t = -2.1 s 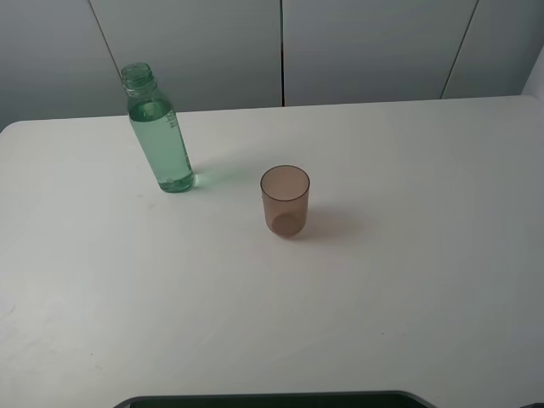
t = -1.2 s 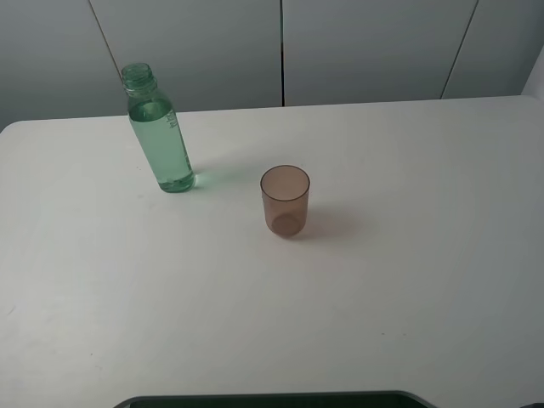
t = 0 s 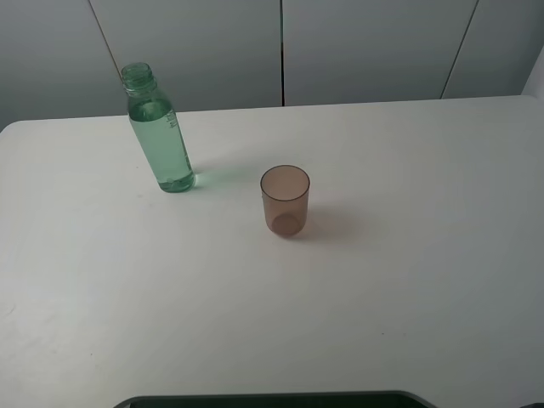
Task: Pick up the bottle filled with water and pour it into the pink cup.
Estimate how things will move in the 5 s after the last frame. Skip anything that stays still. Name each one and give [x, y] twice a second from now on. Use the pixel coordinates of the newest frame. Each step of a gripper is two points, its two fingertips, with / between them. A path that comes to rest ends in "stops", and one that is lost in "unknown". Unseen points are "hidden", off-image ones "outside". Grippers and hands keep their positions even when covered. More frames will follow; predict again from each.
black robot gripper: outside [23, 88]/[0, 80] [81, 123]/[23, 116] [111, 140]/[61, 131] [133, 135]/[88, 122] [152, 134]/[110, 117] [171, 141]/[132, 123] [187, 136]/[150, 118] [194, 128]/[161, 111] stops

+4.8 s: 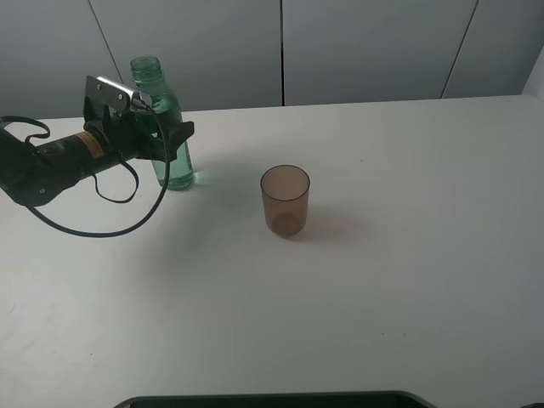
green translucent bottle: [162, 125] [164, 126] [160, 94] [147, 59] [168, 74] [204, 103] [221, 117] [230, 124] [234, 120] stops
black robot gripper: [192, 127]/[163, 113] [194, 127]/[165, 113] [193, 96]/[162, 82] [184, 60]/[150, 47] [202, 85]/[170, 68] [234, 122]/[206, 97] [243, 141]/[222, 100] [246, 151]/[235, 103] [250, 146]/[246, 96] [250, 143]/[253, 94] [246, 145]/[254, 96]

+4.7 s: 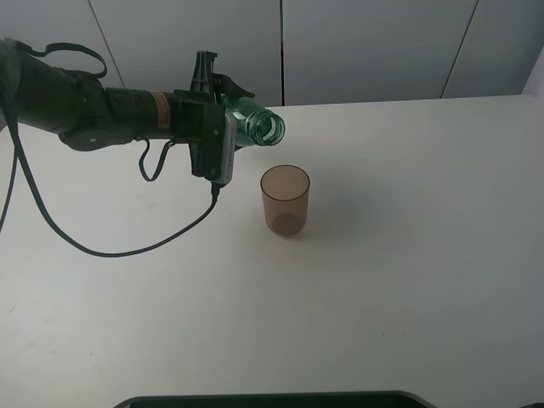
green translucent bottle: [236, 118] [234, 119] [233, 120] [230, 119] [228, 119] [227, 118] [227, 117] stops
black robot gripper: [248, 145]/[254, 95] [245, 146]/[254, 97] [241, 147]/[253, 100] [238, 146]/[252, 100] [236, 145]/[251, 99] [235, 144]/[251, 98] [235, 143]/[251, 97] stops

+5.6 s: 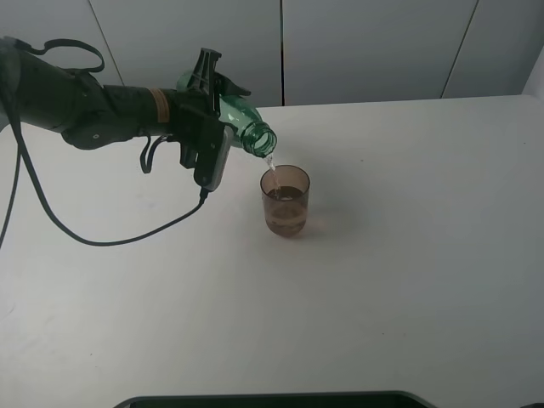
green translucent bottle: [226, 114] [226, 113] [236, 107] [242, 90] [224, 58] [185, 32] [150, 32] [152, 75] [154, 111] [157, 111] [160, 111]
black robot gripper: [234, 139]/[251, 94] [234, 139]/[251, 92] [245, 133]/[259, 85] [258, 115]/[257, 64] [252, 68]/[228, 31] [219, 28]/[179, 12] [177, 26]/[134, 22] [178, 69]/[139, 65] [180, 106]/[144, 101] [187, 107]/[147, 101] [193, 109]/[149, 101]

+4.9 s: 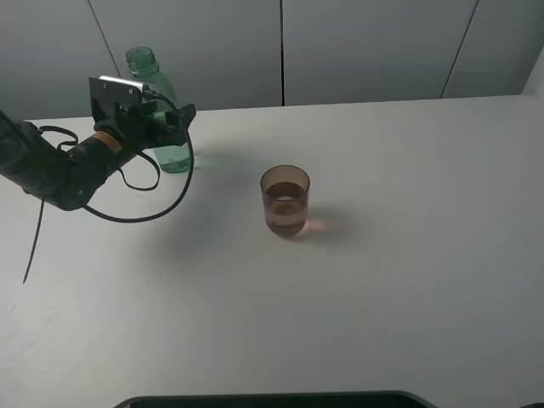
black robot gripper: [193, 109]/[150, 101] [189, 85]/[143, 77] [175, 35]/[127, 29] [125, 10]/[81, 5] [52, 5]/[17, 0] [38, 59]/[15, 11] [25, 84]/[14, 22] [2, 73]/[0, 17] outside outside outside

